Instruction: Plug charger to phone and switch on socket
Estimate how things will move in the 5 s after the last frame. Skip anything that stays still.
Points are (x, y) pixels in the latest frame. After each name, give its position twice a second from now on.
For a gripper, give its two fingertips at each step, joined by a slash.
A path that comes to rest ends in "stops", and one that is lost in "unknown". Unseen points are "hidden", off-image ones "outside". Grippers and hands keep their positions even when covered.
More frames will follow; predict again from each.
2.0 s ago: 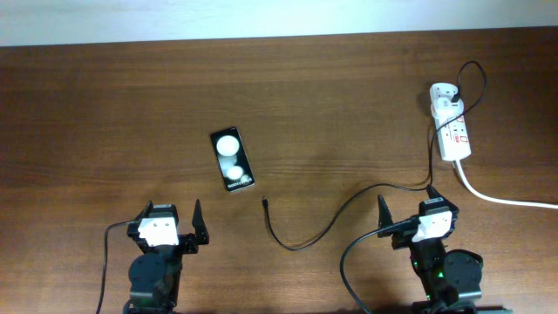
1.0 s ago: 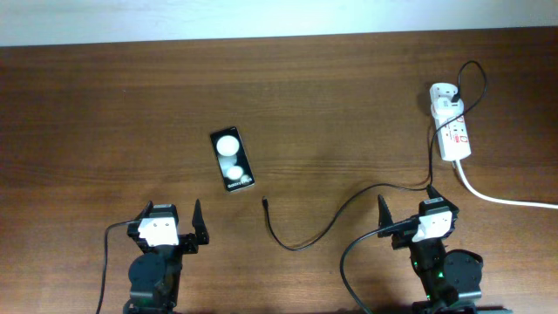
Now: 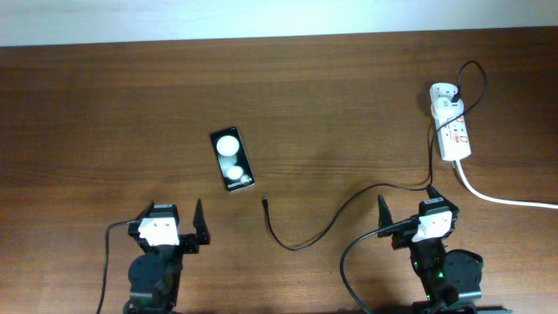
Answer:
robot's left gripper: (154, 203)/(199, 201) (139, 179)/(194, 188) (175, 139)/(207, 145) (200, 156)/(228, 155) (207, 146)/(247, 141) (212, 154)/(250, 148) (215, 155)/(252, 150) (215, 152)/(252, 147) (215, 152)/(251, 146) (218, 161)/(252, 156) (223, 162)/(260, 158)

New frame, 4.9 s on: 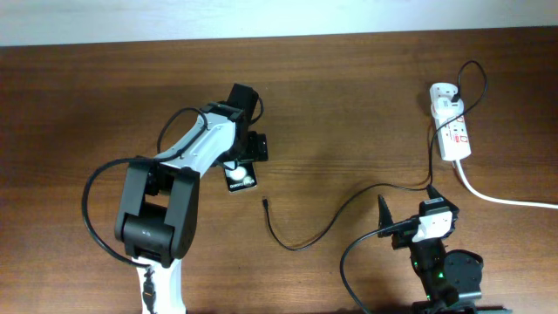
black Galaxy phone: (236, 159) (236, 159) (238, 158) (239, 158) (239, 158) (241, 158) (248, 160) (248, 161) (248, 162) (248, 166) (247, 169)
robot's left gripper: (223, 162)/(260, 158) (223, 162)/(260, 158) (225, 157)/(262, 153) (225, 157)/(262, 153) (225, 156)/(262, 153) (225, 159)/(262, 156) (234, 159)/(266, 160) (234, 156)/(265, 158) (237, 159)/(263, 161) (237, 160)/(263, 160) (236, 164)/(262, 165)
robot's right gripper: (381, 196)/(426, 186) (381, 196)/(426, 186) (381, 196)/(426, 186) (381, 196)/(426, 186) (381, 196)/(426, 186) (381, 196)/(426, 186) (381, 196)/(426, 186) (381, 196)/(426, 186) (381, 196)/(426, 186) (362, 207)/(401, 186) (310, 174)/(333, 173)

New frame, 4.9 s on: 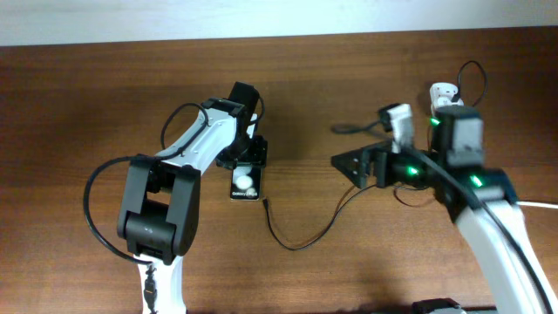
black Galaxy phone: (248, 169) (244, 170) (245, 170) (238, 172) (233, 170) (233, 156) (242, 140) (254, 126) (253, 129) (254, 136) (241, 135)
robot's left gripper: (236, 164)/(262, 164) (233, 166)/(258, 164) (234, 167)/(259, 165) (227, 166)/(262, 162) (227, 164)/(262, 161) (224, 162)/(258, 156) (228, 115)/(248, 117) (250, 123)/(263, 127) (254, 124)/(262, 127) (263, 136)/(268, 138) (270, 137)/(271, 138)
robot's right gripper: (333, 160)/(360, 151) (257, 185)/(279, 182) (236, 181)/(252, 180) (240, 180)/(249, 180) (241, 177)/(245, 178) (240, 175)/(240, 175) (267, 150)/(267, 150) (266, 136)/(266, 136) (262, 143)/(262, 143) (263, 151)/(263, 151) (269, 155)/(265, 152)

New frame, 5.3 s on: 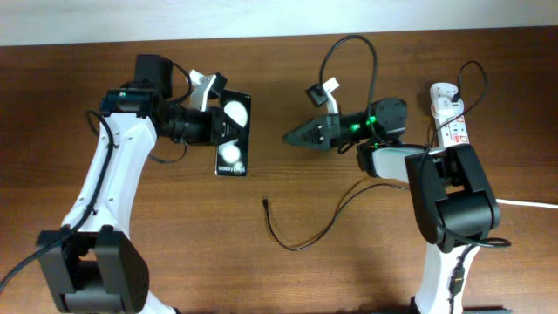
black Galaxy phone: (233, 133) (246, 159) (265, 176) (281, 190) (281, 190) (280, 192) (280, 193) (279, 199) (282, 193) (280, 159) (263, 144)
robot's left gripper: (243, 132)/(244, 132) (252, 179)/(253, 178) (290, 198)/(291, 196) (295, 191)/(296, 189) (295, 191)/(296, 189) (294, 193)/(295, 191) (294, 194)/(295, 192) (290, 198)/(291, 196) (302, 199)/(303, 198) (276, 136)/(278, 137) (276, 147)/(278, 148)
robot's right gripper: (289, 140)/(284, 139) (302, 130)/(300, 143) (306, 131)/(306, 142) stops

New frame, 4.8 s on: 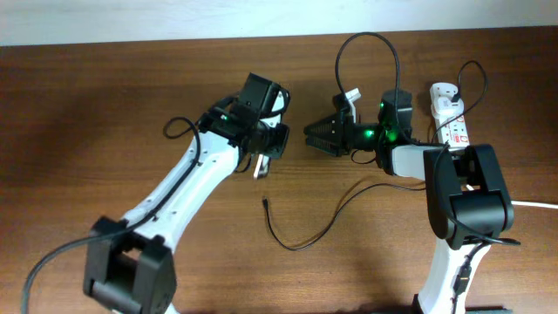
black Galaxy phone: (268, 147) (253, 139) (244, 140) (210, 140) stops
black charger cable: (384, 184) (384, 184) (384, 184) (384, 184) (384, 184) (384, 184) (385, 184) (387, 184) (380, 182) (368, 178) (363, 176)
robot's left gripper: (273, 136)/(274, 136) (260, 137)/(261, 137) (254, 137)/(254, 137) (216, 135)/(216, 134) stops
robot's right gripper: (306, 131)/(307, 141) (305, 128)/(307, 139) (303, 123)/(308, 134) (256, 170)/(268, 176) (262, 204)/(293, 195) (259, 211)/(274, 205) (263, 212)/(270, 209) (268, 211)/(268, 211) (256, 220)/(256, 220) (227, 205)/(227, 205) (223, 192)/(223, 192)

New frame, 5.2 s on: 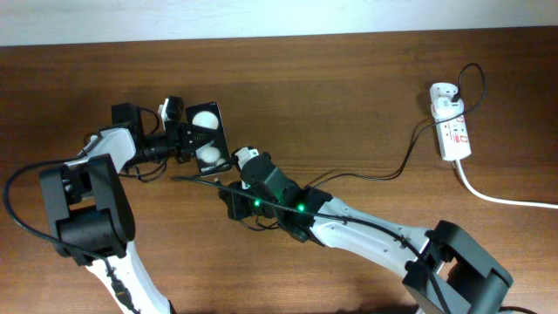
black Galaxy phone: (208, 139) (208, 139) (208, 139) (208, 139) (207, 137) (207, 135) (209, 133) (213, 132) (219, 134) (240, 149) (274, 157)
black charger cable: (363, 176) (361, 174) (361, 174) (361, 174) (361, 174) (360, 174) (360, 173) (360, 173) (362, 172) (372, 170) (386, 181)
robot's left gripper: (218, 134)/(218, 133) (218, 134)/(218, 133) (218, 134)/(218, 133) (218, 134)/(218, 133) (218, 133)/(218, 132) (218, 131)/(217, 130) (217, 129)/(217, 128) (220, 125)/(220, 125) (229, 131)/(229, 130) (254, 150)/(255, 149) (276, 155)/(283, 154)
robot's right gripper: (221, 194)/(222, 194) (221, 190)/(221, 190) (223, 188)/(223, 188) (224, 186)/(224, 186) (223, 184)/(223, 184) (221, 181)/(221, 181) (220, 177)/(220, 177) (221, 173)/(221, 173) (207, 173)/(240, 161) (320, 172)/(354, 181) (320, 166)/(353, 172)

